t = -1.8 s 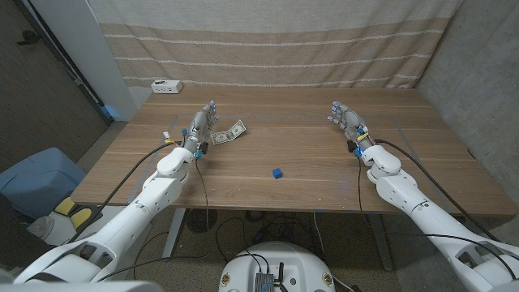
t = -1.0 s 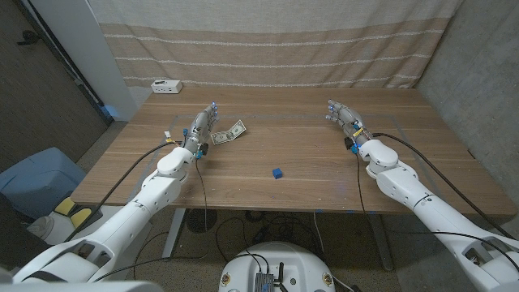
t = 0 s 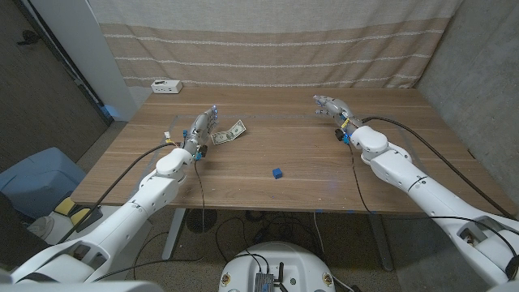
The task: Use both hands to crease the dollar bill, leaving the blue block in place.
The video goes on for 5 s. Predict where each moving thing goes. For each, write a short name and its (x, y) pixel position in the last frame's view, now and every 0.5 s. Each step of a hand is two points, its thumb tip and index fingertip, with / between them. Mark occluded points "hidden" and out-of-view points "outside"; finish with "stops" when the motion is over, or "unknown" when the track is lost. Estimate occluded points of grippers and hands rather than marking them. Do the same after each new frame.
right robot hand: (319, 102)/(315, 97) (313, 101)/(307, 96) (307, 99)/(300, 95) (302, 99)/(294, 96) (297, 97)/(289, 94) (290, 97)/(284, 92) (285, 97)/(279, 94) (280, 98)/(274, 95) (275, 98)/(268, 97) (271, 101)/(264, 98) (266, 102)/(260, 99)

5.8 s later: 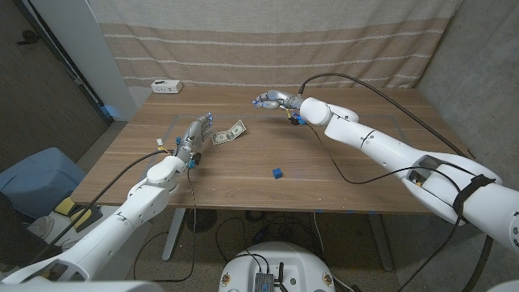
left robot hand: (209, 114)/(211, 117) (209, 114)/(212, 117) (210, 113)/(212, 116) (211, 114)/(212, 117) (210, 114)/(212, 117) (210, 114)/(211, 117) (209, 114)/(211, 118) (208, 114)/(210, 117) (206, 113)/(209, 116) (201, 113)/(203, 117) (196, 116)/(200, 118)
right robot hand: (259, 104)/(253, 101) (256, 106)/(249, 104) (252, 109)/(247, 107) (249, 113)/(243, 111) (247, 116)/(240, 114) (244, 119)/(238, 117) (242, 122)/(235, 121) (241, 127)/(234, 125) (239, 132)/(233, 129) (241, 134)/(237, 131) (242, 135)/(239, 131)

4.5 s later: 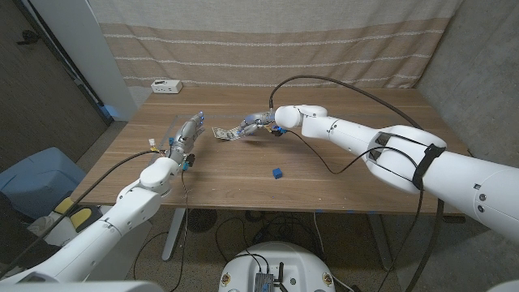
left robot hand: (200, 113)/(203, 117) (196, 116)/(200, 118) (200, 119)/(202, 122) (201, 119)/(205, 123) (200, 119)/(205, 122) (200, 118)/(205, 120) (202, 117)/(205, 120) (204, 116)/(206, 119) (206, 114)/(209, 117) (209, 112)/(214, 116) (212, 111)/(218, 115)

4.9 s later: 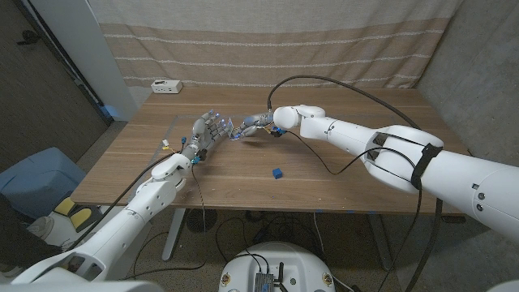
left robot hand: (211, 111)/(217, 114) (218, 112)/(223, 115) (221, 113)/(225, 117) (222, 114)/(225, 118) (225, 114)/(227, 118) (226, 114)/(229, 118) (226, 115)/(229, 119) (225, 114)/(229, 119) (225, 114)/(229, 119) (226, 114)/(230, 118) (228, 112)/(233, 114)
right robot hand: (238, 136)/(234, 135) (238, 137)/(233, 136) (239, 136)/(234, 135) (242, 133)/(238, 132) (247, 125)/(242, 124) (248, 122)/(244, 120) (246, 124)/(242, 123) (243, 130)/(238, 128) (243, 133)/(238, 131) stops

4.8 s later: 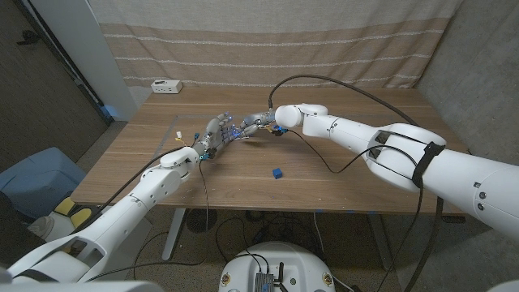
left robot hand: (227, 114)/(231, 117) (230, 108)/(235, 109) (230, 109)/(233, 113) (228, 116)/(233, 115) (226, 121)/(232, 118) (224, 123)/(231, 121) (224, 123)/(231, 124) (224, 123)/(230, 126) (224, 123)/(230, 128) (225, 124)/(230, 129) (226, 127)/(231, 133)

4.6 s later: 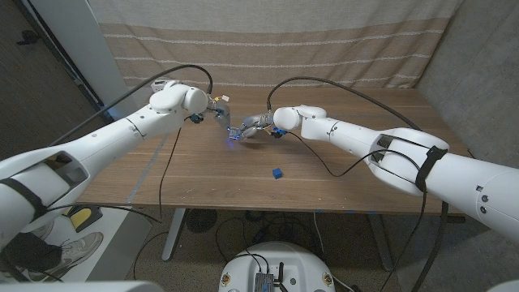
robot's left hand: (223, 128) (226, 132) (230, 135) (230, 139) (229, 141) (232, 135) (226, 129) (224, 127) (226, 128) stops

